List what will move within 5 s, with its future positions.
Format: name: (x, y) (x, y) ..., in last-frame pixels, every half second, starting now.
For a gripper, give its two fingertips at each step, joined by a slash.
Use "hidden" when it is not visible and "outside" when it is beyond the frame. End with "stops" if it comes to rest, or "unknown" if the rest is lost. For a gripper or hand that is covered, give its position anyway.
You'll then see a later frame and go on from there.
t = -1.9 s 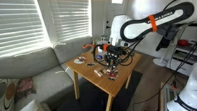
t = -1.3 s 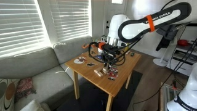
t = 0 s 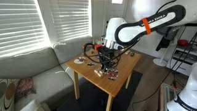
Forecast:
gripper: (105, 72)/(103, 70) (105, 72)/(102, 70) (103, 72)/(101, 70) (103, 72)/(101, 70) (104, 73)/(99, 68) (105, 71)/(98, 65) (105, 68)/(98, 62) (105, 66)/(98, 60) (106, 68)/(98, 63) (106, 68)/(98, 64) (105, 69)/(97, 65)

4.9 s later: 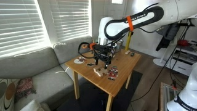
gripper: (105, 69)/(97, 65) (106, 70)/(98, 66) (107, 70)/(99, 67) (107, 69)/(99, 66) (107, 68)/(100, 65) (108, 69)/(101, 66) (108, 69)/(101, 66) (108, 68)/(101, 65) (109, 69)/(102, 66) (108, 65)/(101, 62) (114, 57)/(105, 53)

